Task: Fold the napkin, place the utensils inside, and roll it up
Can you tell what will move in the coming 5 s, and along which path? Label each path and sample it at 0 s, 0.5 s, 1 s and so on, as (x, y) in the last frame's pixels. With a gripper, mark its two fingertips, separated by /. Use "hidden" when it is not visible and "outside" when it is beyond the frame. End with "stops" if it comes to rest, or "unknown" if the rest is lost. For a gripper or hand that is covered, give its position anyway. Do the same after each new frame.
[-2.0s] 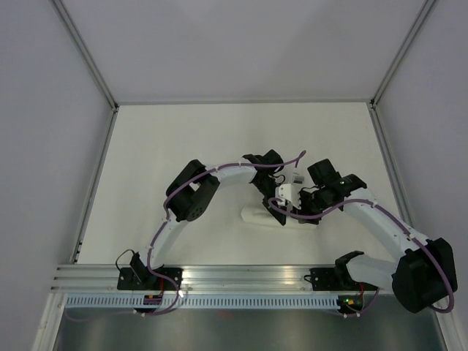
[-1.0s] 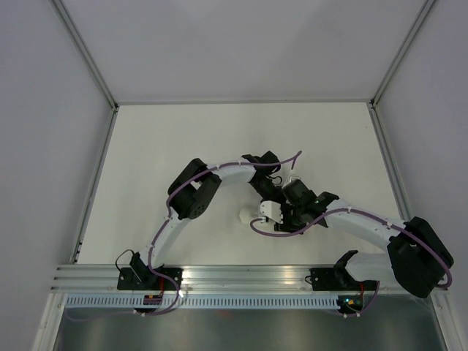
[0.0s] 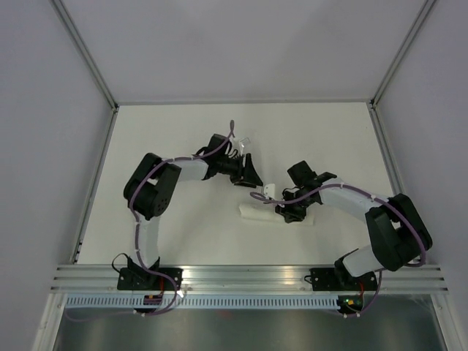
rolled white napkin: (277, 214) (278, 210) (278, 209) (278, 209) (278, 209) (279, 208) (281, 206) (279, 206) (278, 205) stops
robot's left gripper: (257, 186)/(263, 185) (236, 163)/(246, 165) (261, 182)/(271, 197) (275, 194)/(281, 211) (277, 201)/(282, 216) (275, 203)/(278, 214) (274, 206)/(277, 216) (272, 200)/(275, 208) stops
robot's right gripper: (286, 220)/(286, 216) (287, 215)/(287, 213) (287, 214)/(287, 212) (288, 214)/(288, 212) (288, 214)/(288, 212) (289, 207)/(289, 204) (296, 189)/(300, 178) (309, 181)/(314, 172) (292, 209)/(295, 192) (284, 215)/(285, 198) (279, 206)/(280, 195)

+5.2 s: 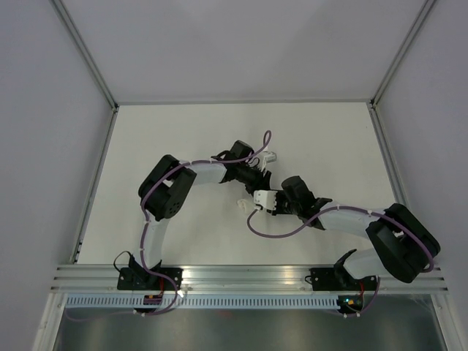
rolled white napkin: (273, 203) (268, 201) (266, 198) (265, 196) (265, 194) (264, 193) (264, 193) (264, 192) (264, 189) (262, 186) (255, 185)
robot's left gripper: (269, 197)/(273, 202) (233, 167)/(241, 168) (198, 149)/(210, 151) (237, 173)/(250, 190) (264, 182)/(271, 200) (258, 188)/(263, 206) (257, 193)/(261, 208) (257, 193)/(259, 201) (259, 193)/(260, 196) (257, 188)/(258, 190) (252, 188)/(254, 189)
robot's right gripper: (278, 202)/(279, 195) (272, 203)/(272, 198) (270, 199)/(269, 194) (268, 197)/(267, 193) (267, 197)/(267, 194) (267, 198)/(266, 195) (266, 198)/(266, 194) (266, 197)/(266, 194) (265, 193)/(266, 182) (272, 174)/(279, 163) (294, 150)/(304, 142)

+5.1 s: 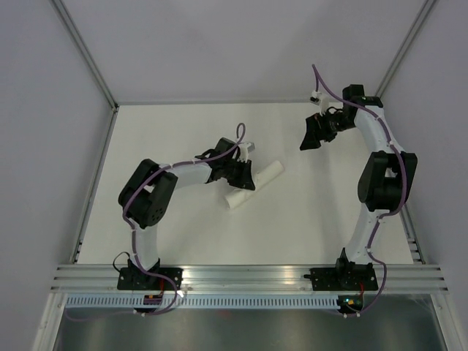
robot's left gripper: (252, 188)/(254, 189) (255, 189)/(256, 188) (255, 190)/(258, 187) (255, 191)/(259, 187) (254, 191)/(260, 187) (252, 189)/(259, 186) (245, 188)/(254, 186) (239, 184)/(255, 182) (238, 178)/(253, 176) (246, 180)/(258, 179) (252, 182)/(264, 181)
robot's right gripper: (300, 148)/(311, 140) (306, 151)/(316, 142) (295, 165)/(306, 158) (283, 174)/(288, 171) (270, 164)/(273, 163) (265, 160)/(268, 158) stops

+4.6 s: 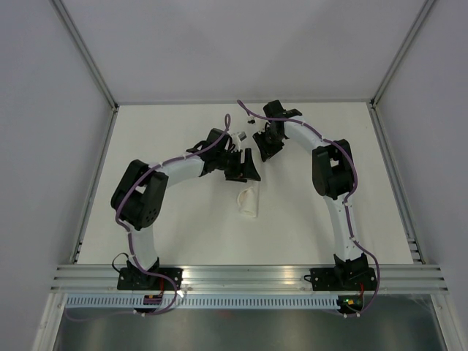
robot's left gripper: (247, 181)/(260, 179) (252, 182)/(264, 181) (254, 180)/(266, 179) (256, 178)/(268, 176) (257, 177)/(269, 175) (257, 177)/(268, 175) (257, 177)/(268, 175) (257, 177)/(268, 175) (257, 177)/(268, 175) (253, 177)/(264, 175) (219, 169)/(231, 165)
robot's right gripper: (264, 160)/(268, 158) (264, 160)/(268, 158) (270, 167)/(275, 165) (271, 172)/(277, 174) (262, 179)/(268, 180) (260, 179)/(266, 181) (256, 184)/(262, 185) (256, 184)/(261, 185) (256, 184)/(257, 184) (255, 187)/(255, 187) (254, 178)/(255, 178)

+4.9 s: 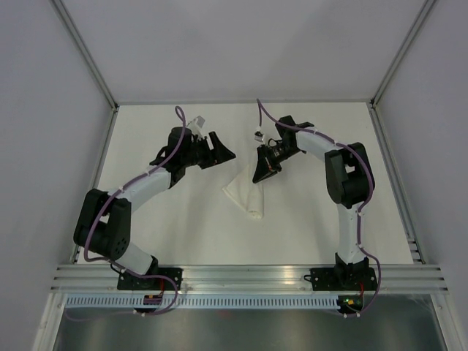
rolled white napkin: (249, 186) (249, 186) (249, 186) (253, 185) (264, 185) (269, 184) (270, 184) stops
robot's left gripper: (222, 160)/(235, 156) (215, 189)/(230, 184) (223, 189)/(234, 185) (230, 188)/(231, 187) (254, 175)/(254, 175) (264, 177)/(264, 177) (268, 176)/(268, 176) (279, 179)/(280, 179) (288, 181)/(289, 181) (286, 186)/(292, 186) (284, 182)/(293, 182)
robot's right gripper: (254, 181)/(254, 181) (272, 163)/(273, 163) (273, 166)/(274, 166) (275, 165)/(276, 165) (277, 170)/(277, 170) (273, 179)/(273, 179) (286, 168)/(286, 168) (286, 180)/(286, 180) (282, 182)/(282, 182) (293, 176)/(293, 176) (300, 163)/(300, 163)

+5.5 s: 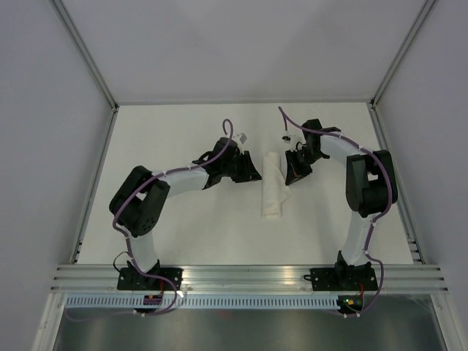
robot's left gripper: (258, 178)/(261, 177) (258, 188)/(260, 188) (264, 186)/(265, 186) (266, 186)/(268, 185) (267, 185)/(269, 184) (269, 185)/(270, 185) (271, 188)/(271, 188) (269, 192)/(270, 192) (262, 187)/(262, 187) (264, 180)/(264, 180) (263, 180)/(264, 180)
robot's right gripper: (287, 183)/(287, 183) (288, 189)/(288, 189) (281, 190)/(281, 190) (272, 188)/(272, 188) (271, 188)/(271, 188) (273, 185)/(273, 185) (273, 181)/(273, 181) (278, 178)/(278, 178) (279, 183)/(279, 183) stops

